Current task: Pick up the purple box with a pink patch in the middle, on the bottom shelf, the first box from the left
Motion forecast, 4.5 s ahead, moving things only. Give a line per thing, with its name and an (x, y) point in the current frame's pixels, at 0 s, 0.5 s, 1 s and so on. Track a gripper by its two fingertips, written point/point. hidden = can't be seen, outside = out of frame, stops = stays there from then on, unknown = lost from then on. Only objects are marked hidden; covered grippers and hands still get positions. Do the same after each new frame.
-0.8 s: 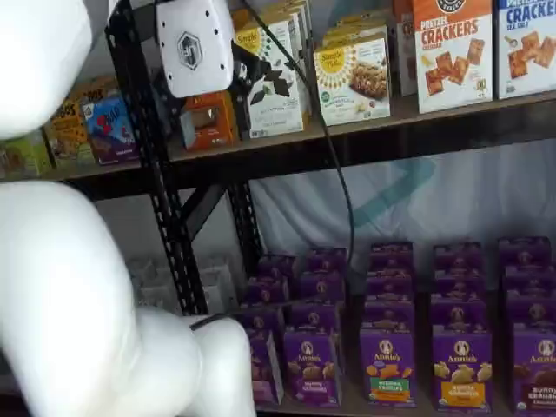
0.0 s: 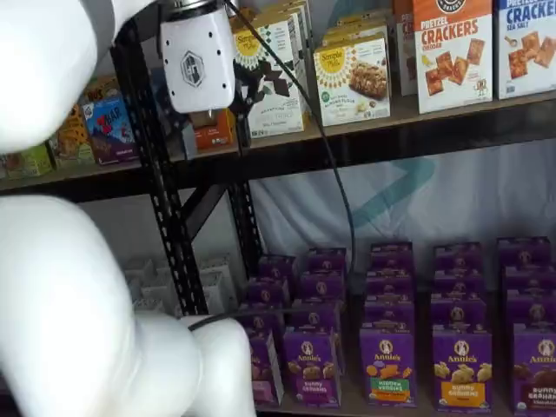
gripper: (192, 152)/(241, 149) (201, 190)/(248, 188) (217, 232)/(260, 230) (228, 263)/(267, 262) (236, 298)/(274, 295) (239, 315)/(275, 313) (239, 327)/(273, 326) (239, 325)/(272, 325) (245, 322)/(276, 322) (246, 325)/(276, 326)

